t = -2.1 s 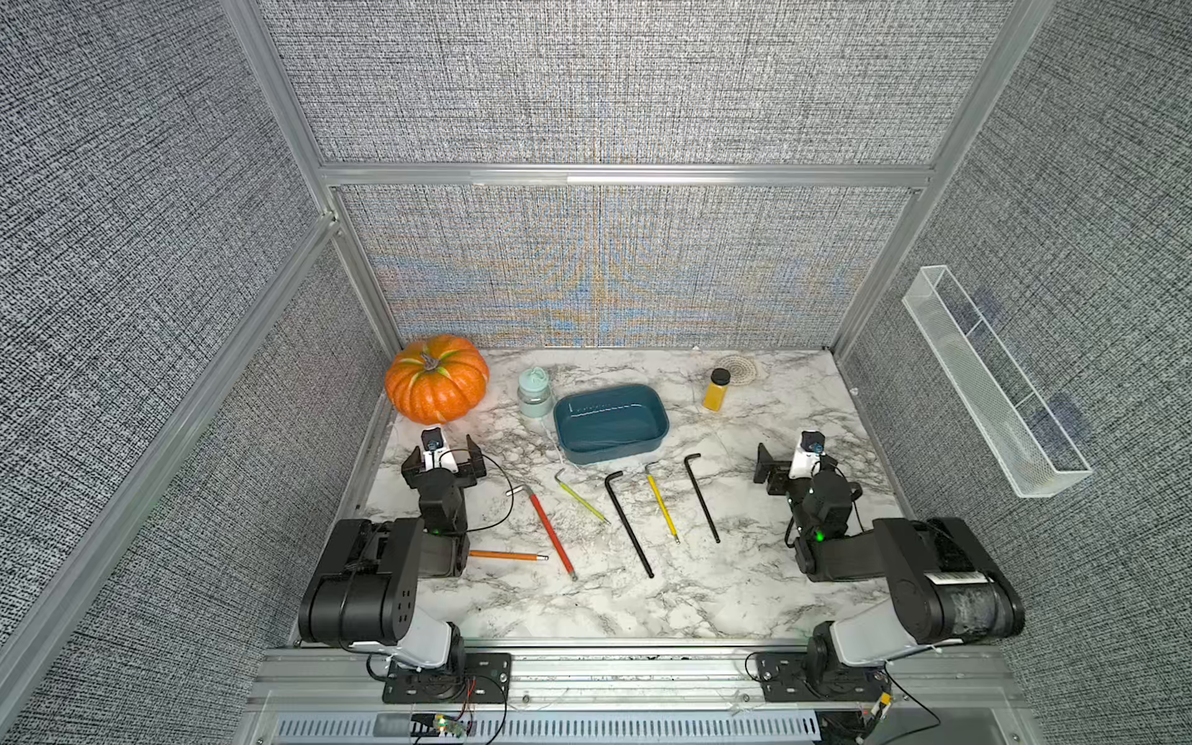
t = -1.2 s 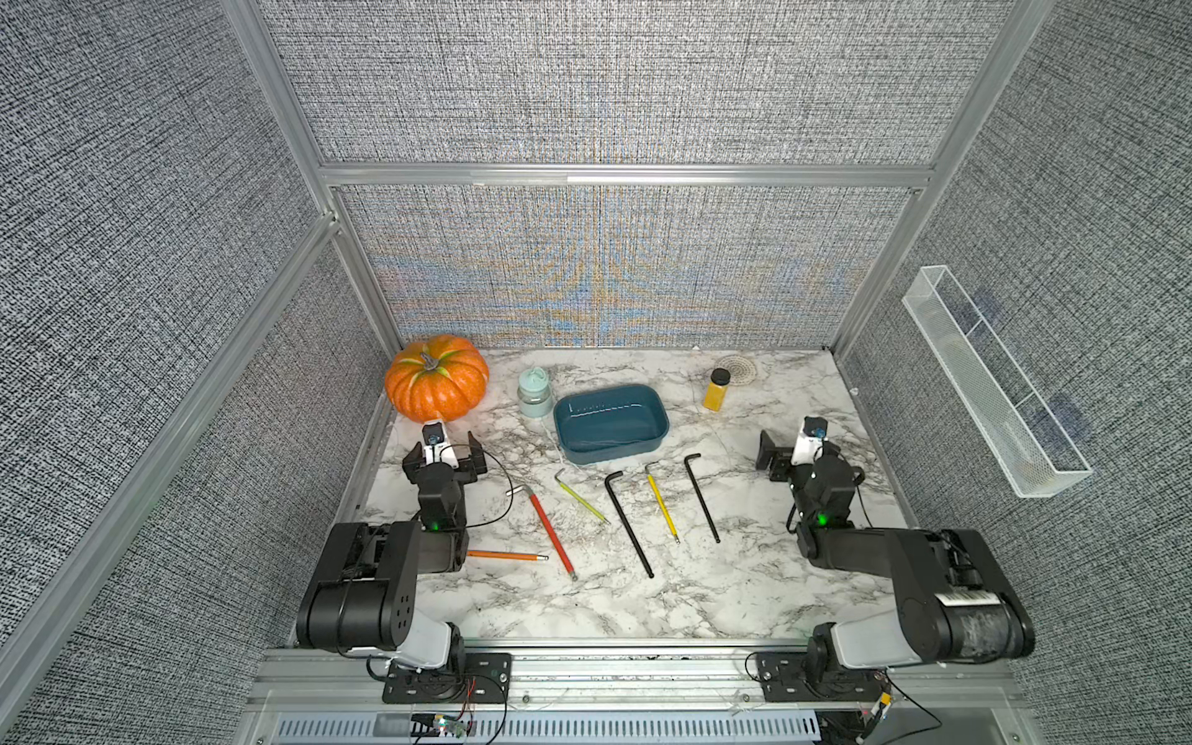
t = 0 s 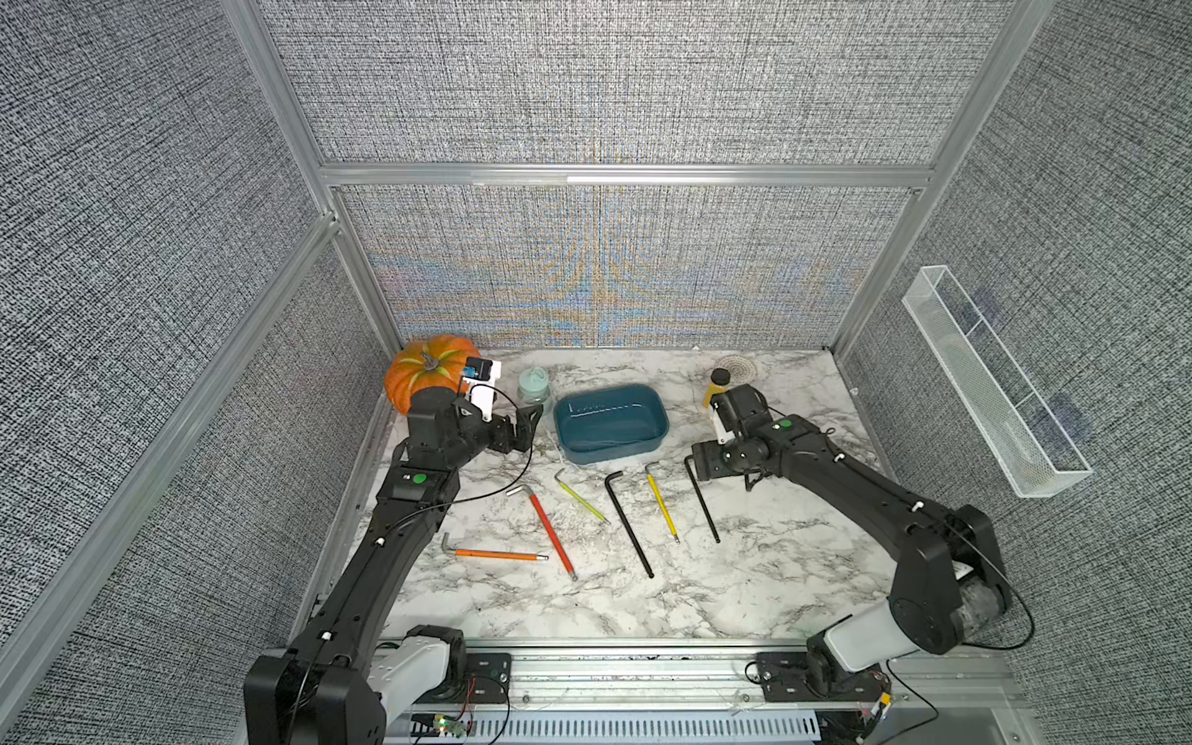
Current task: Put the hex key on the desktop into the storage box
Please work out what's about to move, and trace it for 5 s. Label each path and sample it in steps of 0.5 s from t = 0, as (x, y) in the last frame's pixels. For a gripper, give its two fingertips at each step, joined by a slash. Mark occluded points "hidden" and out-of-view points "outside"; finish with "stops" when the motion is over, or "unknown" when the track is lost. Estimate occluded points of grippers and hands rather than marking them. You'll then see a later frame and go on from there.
short black hex key: (702, 495) (702, 495) (700, 497) (698, 499) (685, 454) (658, 392) (613, 387) (609, 390) (607, 412) (603, 428) (604, 435)
right gripper: (695, 453)/(736, 447) (689, 494)/(723, 486) (690, 497)/(714, 492) (691, 501)/(706, 497) (681, 460)/(691, 455) (658, 402)/(667, 396) (622, 400)/(629, 393) (619, 402)/(624, 395) (612, 419)/(618, 412) (607, 433)/(613, 425) (604, 436)/(611, 427)

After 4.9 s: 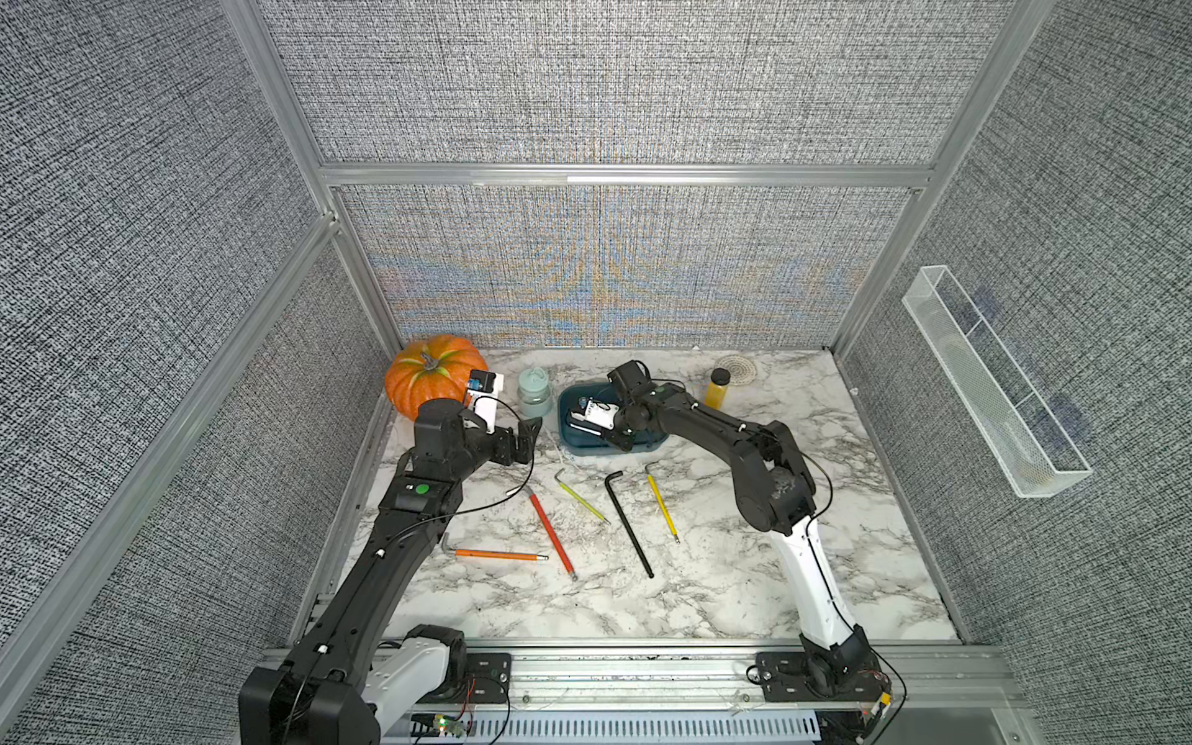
yellow hex key: (661, 501) (661, 501) (661, 501) (661, 501) (661, 501) (661, 501) (661, 501) (654, 502) (636, 500) (620, 404) (617, 412)
right gripper: (605, 438)/(611, 430) (600, 430)/(613, 413) (613, 382)/(635, 369) (664, 455)/(696, 441) (652, 499)/(683, 486) (652, 512)/(678, 503) (656, 514)/(672, 508) (654, 513)/(663, 509) (639, 511)/(648, 505) (626, 419)/(635, 412) (623, 422)/(630, 415)

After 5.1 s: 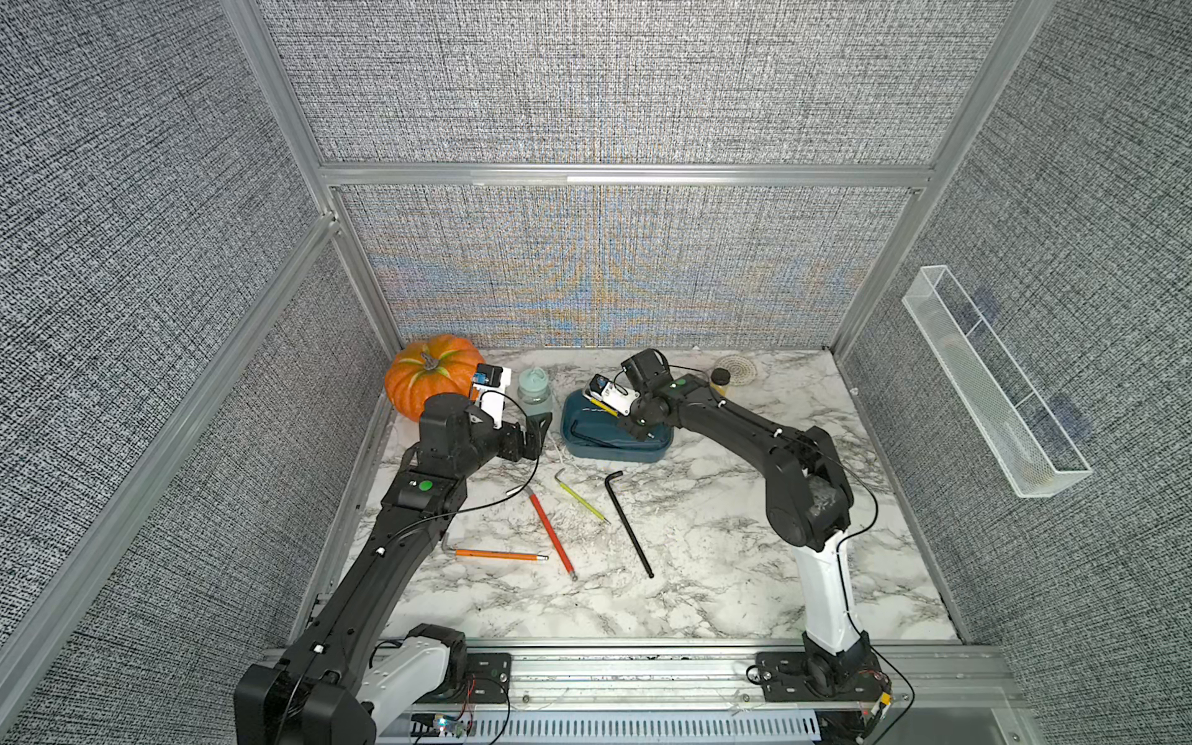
long black hex key: (628, 521) (628, 521) (628, 521) (628, 521) (628, 521) (628, 521) (628, 521) (629, 521) (631, 475) (633, 425) (624, 416)
right gripper: (622, 423)/(629, 415) (615, 438)/(622, 430) (613, 432)/(628, 419) (613, 416)/(635, 401) (610, 497)/(637, 482) (614, 522)/(639, 510) (620, 523)/(635, 516) (624, 522)/(633, 516) (626, 477)/(635, 470) (627, 428)/(637, 421) (621, 421)/(629, 413)

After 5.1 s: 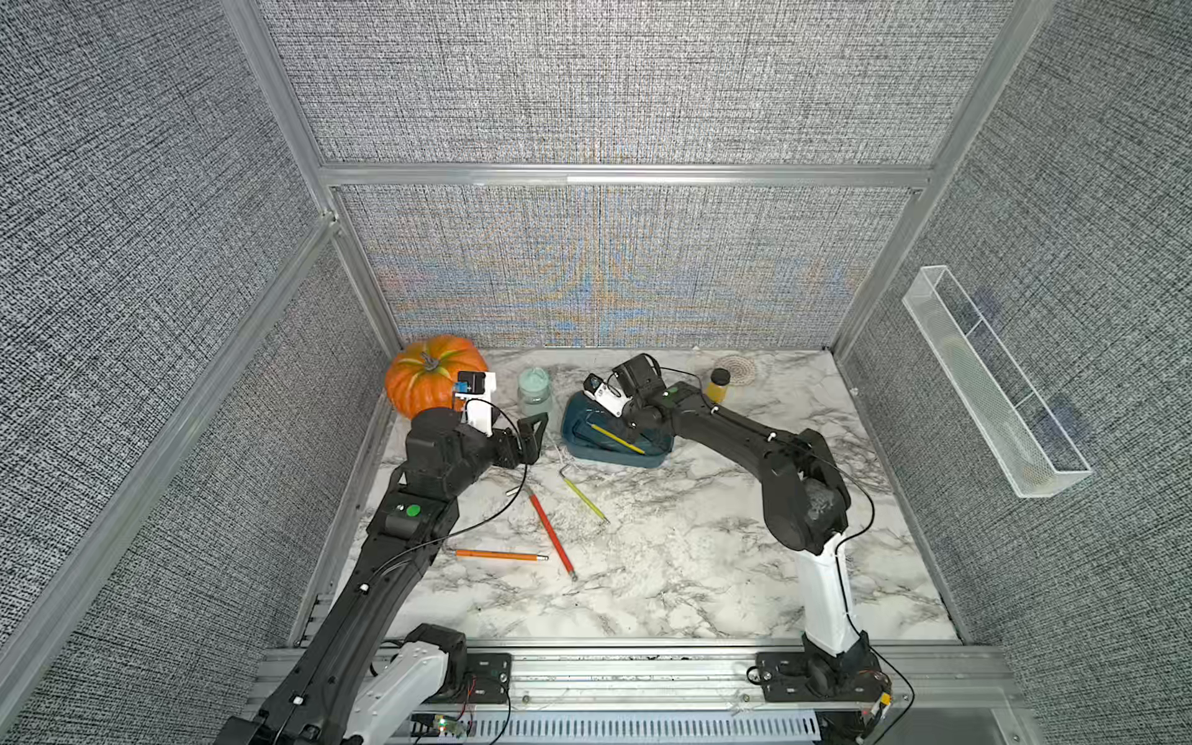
lime green hex key: (583, 495) (583, 495) (583, 495) (583, 495) (583, 495) (583, 495) (583, 495) (582, 496) (583, 488) (604, 439) (618, 418)
right gripper: (618, 423)/(626, 415) (611, 434)/(618, 427) (609, 428)/(624, 416) (602, 428)/(623, 413) (581, 459)/(605, 443) (581, 504)/(603, 491) (584, 508)/(601, 497) (586, 510)/(598, 501) (587, 500)/(596, 493) (608, 451)/(617, 444) (622, 430)/(631, 423)

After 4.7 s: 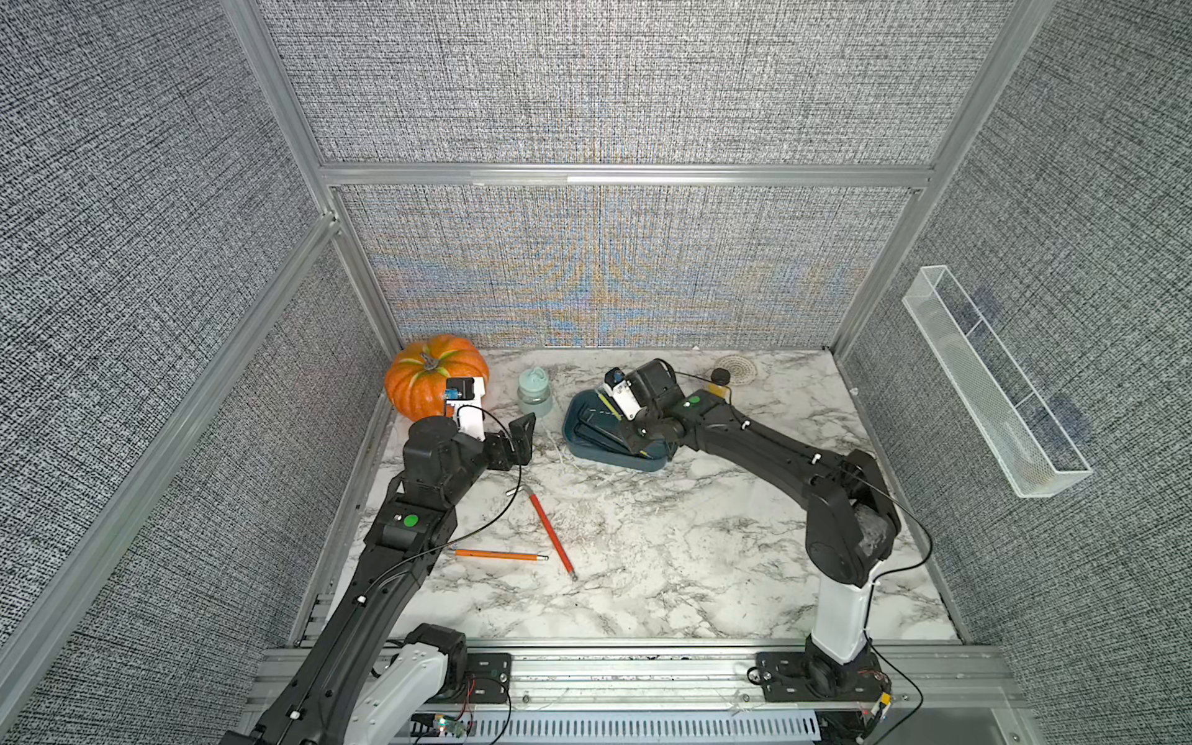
lime green hex key: (617, 413) (618, 422) (619, 428) (620, 435) hidden (622, 438) (622, 438) (622, 438) (622, 438) hidden (622, 438)
red hex key: (549, 529) (549, 529) (549, 529) (549, 529) (549, 529) (549, 529) (549, 529) (549, 529) (551, 528) (572, 491) (607, 440)
left gripper: (486, 419)/(534, 413) (507, 424)/(551, 418) (510, 424)/(552, 418) (509, 423)/(551, 417) (503, 423)/(547, 417) (480, 414)/(533, 408) (473, 410)/(529, 405) stops
right gripper: (622, 427)/(631, 419) (622, 433)/(631, 426) (620, 437)/(633, 427) (617, 441)/(635, 428) (591, 450)/(614, 434) (555, 501)/(579, 487) (537, 533)/(562, 522) (539, 537)/(560, 527) (546, 536)/(560, 528) (572, 500)/(582, 492) (607, 449)/(617, 441)

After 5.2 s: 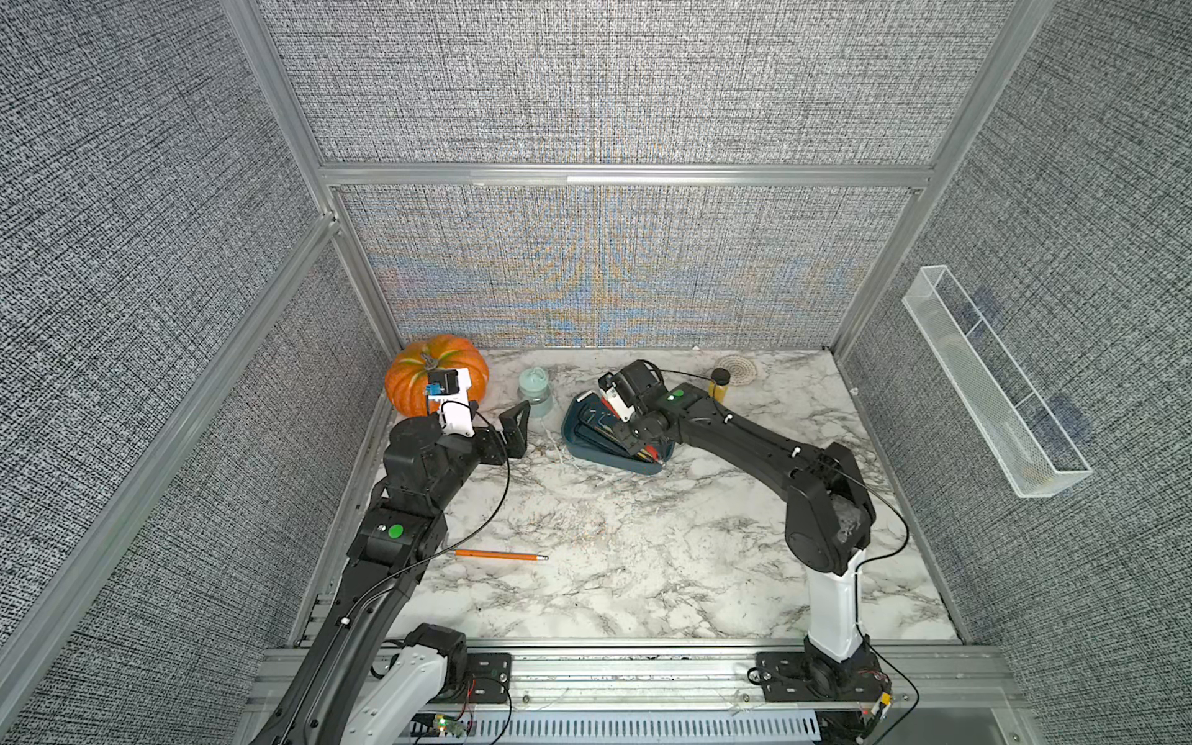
orange hex key: (494, 551) (494, 551) (494, 551) (494, 551) (494, 551) (494, 551) (494, 551) (497, 551) (518, 525) (570, 462) (603, 421)
left gripper: (473, 406)/(529, 400) (473, 406)/(531, 400) (473, 406)/(531, 400) (474, 407)/(531, 402) (482, 412)/(533, 407) (493, 418)/(537, 414) (499, 423)/(540, 419) (499, 423)/(540, 421) (494, 421)/(538, 417) stops
right gripper: (622, 428)/(631, 421) (618, 432)/(628, 425) (617, 436)/(630, 428) (617, 431)/(634, 419) (584, 472)/(601, 455) (535, 541)/(549, 517) (516, 568)/(527, 546) (518, 564)/(523, 555) (538, 540)/(544, 531) (588, 481)/(595, 473) (620, 443)/(628, 436)

